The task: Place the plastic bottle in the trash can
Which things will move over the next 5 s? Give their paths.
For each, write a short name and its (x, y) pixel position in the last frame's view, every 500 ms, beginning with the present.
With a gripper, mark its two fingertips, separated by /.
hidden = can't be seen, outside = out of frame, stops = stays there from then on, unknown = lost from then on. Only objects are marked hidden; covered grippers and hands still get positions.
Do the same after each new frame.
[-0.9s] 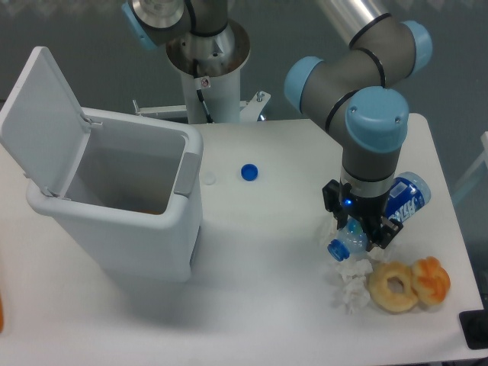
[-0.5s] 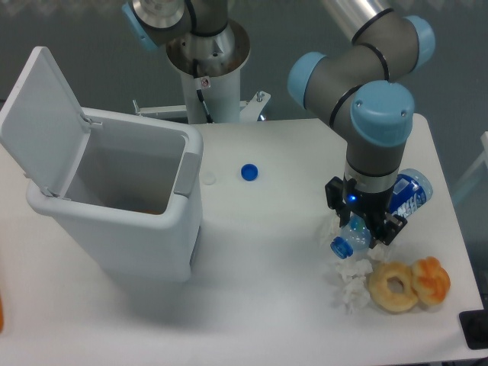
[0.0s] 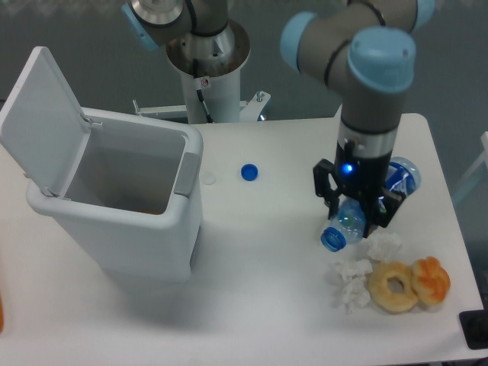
blue plastic bottle: (373, 203) (324, 193) (247, 160) (189, 145) (144, 145) (109, 148) (94, 158) (107, 181) (128, 207) (137, 219) (137, 219)
gripper: (357, 230)/(344, 223) (311, 219)/(297, 214) (240, 180)/(224, 174) (155, 146)/(138, 139) (112, 146)/(94, 138) (95, 163)/(73, 152) (77, 174)/(56, 162) (81, 178)/(37, 152) (85, 171)/(29, 138) (229, 204)/(169, 187) (346, 216)/(288, 210)

